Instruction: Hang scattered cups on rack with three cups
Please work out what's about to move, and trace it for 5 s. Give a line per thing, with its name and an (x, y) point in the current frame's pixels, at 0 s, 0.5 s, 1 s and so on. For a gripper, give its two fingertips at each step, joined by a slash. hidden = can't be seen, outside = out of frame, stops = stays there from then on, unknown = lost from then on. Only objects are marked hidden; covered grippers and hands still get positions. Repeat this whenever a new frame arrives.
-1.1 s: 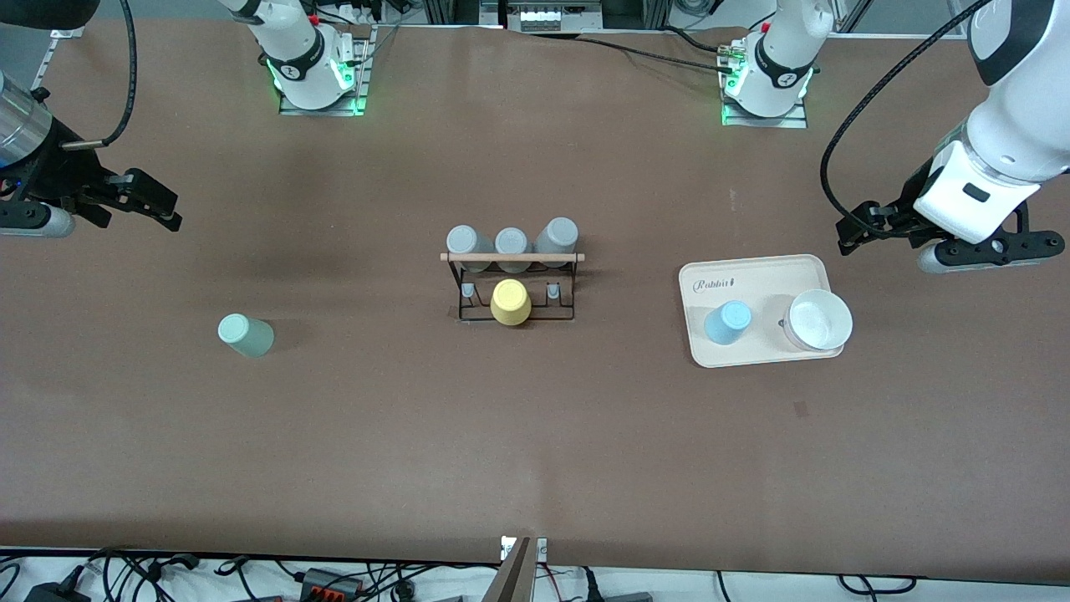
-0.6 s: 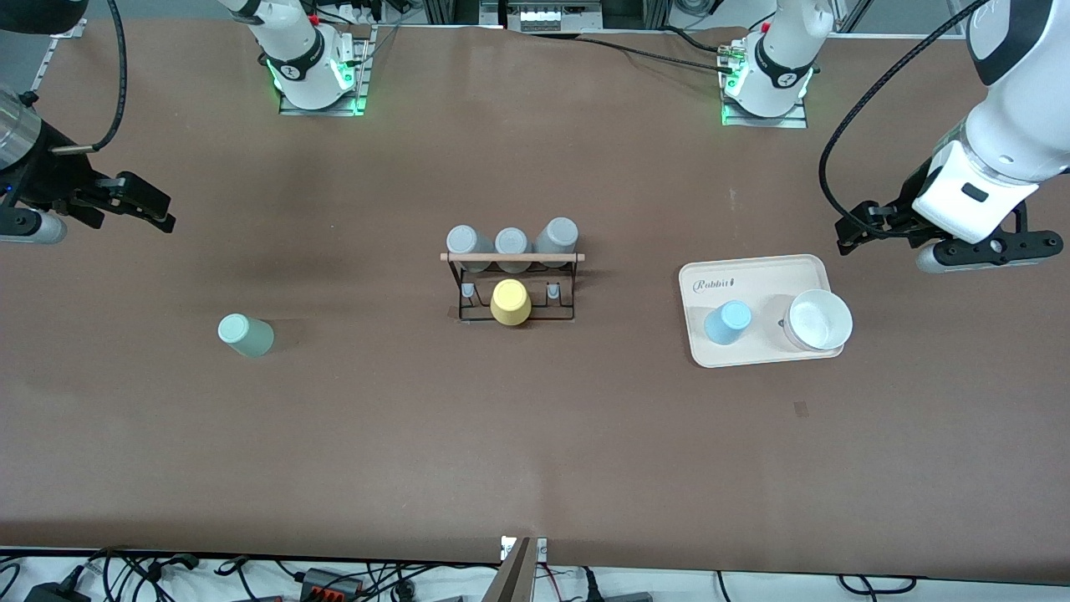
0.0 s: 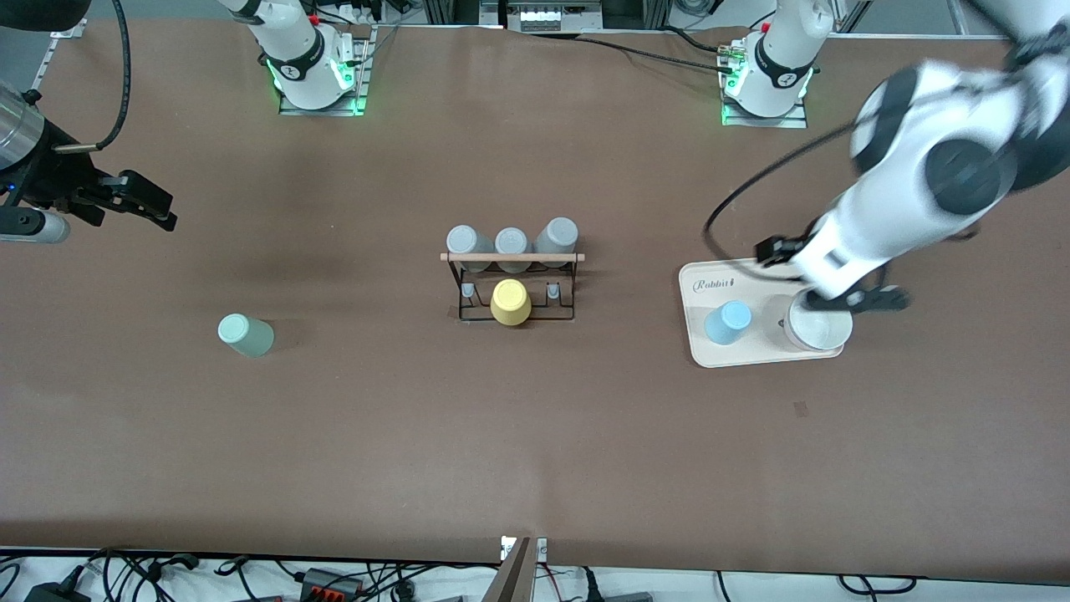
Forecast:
light blue cup: (727, 323) hidden hidden hidden hidden hidden (635, 310) (581, 299) (560, 292) stops
robot's left gripper: (763, 264)/(821, 264) (693, 292)/(739, 296) (697, 308)/(744, 311) (707, 318)/(753, 321) (709, 318)/(751, 320) (707, 318)/(740, 321) (625, 301)/(659, 307) (566, 283)/(602, 283) (547, 284)/(582, 284) (556, 310)/(607, 310) (724, 317)/(784, 317)
robot's right gripper: (104, 220)/(170, 225) (110, 220)/(178, 224) (105, 220)/(173, 224) (111, 226)/(179, 230) (113, 227)/(180, 231) (113, 226)/(180, 231) (117, 228)/(184, 233) (156, 271)/(216, 276) (185, 320)/(236, 323) (206, 330)/(253, 332) (211, 327)/(256, 327)

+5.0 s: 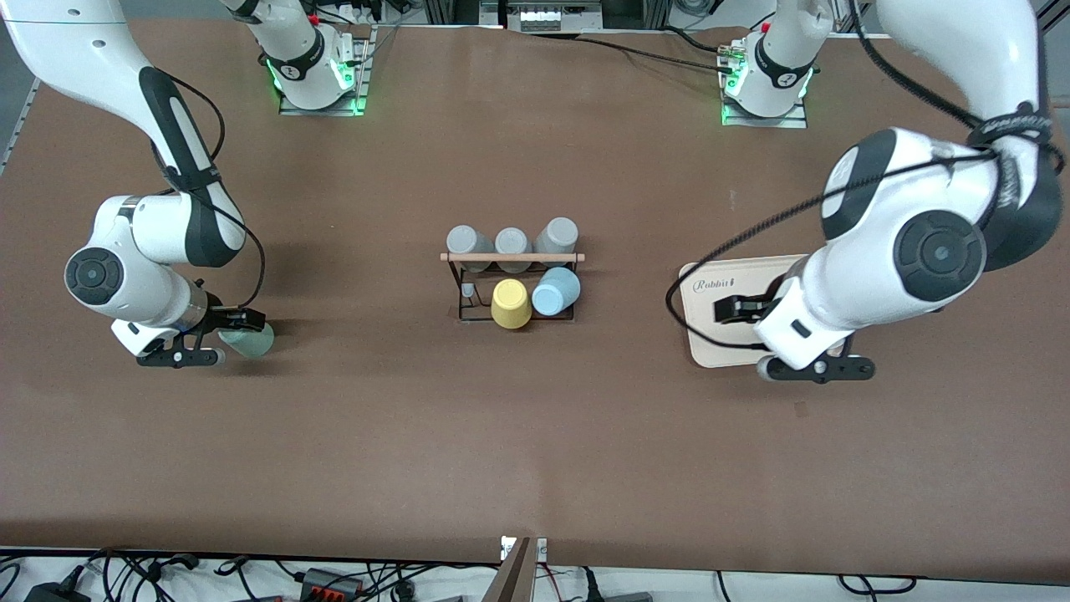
mint green cup: (246, 334) (256, 336) (279, 334) (360, 317) (438, 301) (463, 300) stops
robot's left gripper: (726, 317)/(785, 317) (789, 260)/(857, 264) (803, 250)/(868, 254) (842, 259)/(906, 261) (843, 258)/(906, 262) (861, 270)/(924, 271) (864, 261)/(928, 262) stops
robot's right gripper: (211, 327)/(256, 327) (220, 332)/(251, 331) (251, 325)/(286, 325) (332, 305)/(367, 309) (417, 280)/(451, 288) (439, 279)/(472, 289) (448, 287)/(479, 296) (436, 292)/(483, 304) (347, 304)/(403, 314) (193, 299)/(252, 312) (100, 269)/(166, 275)

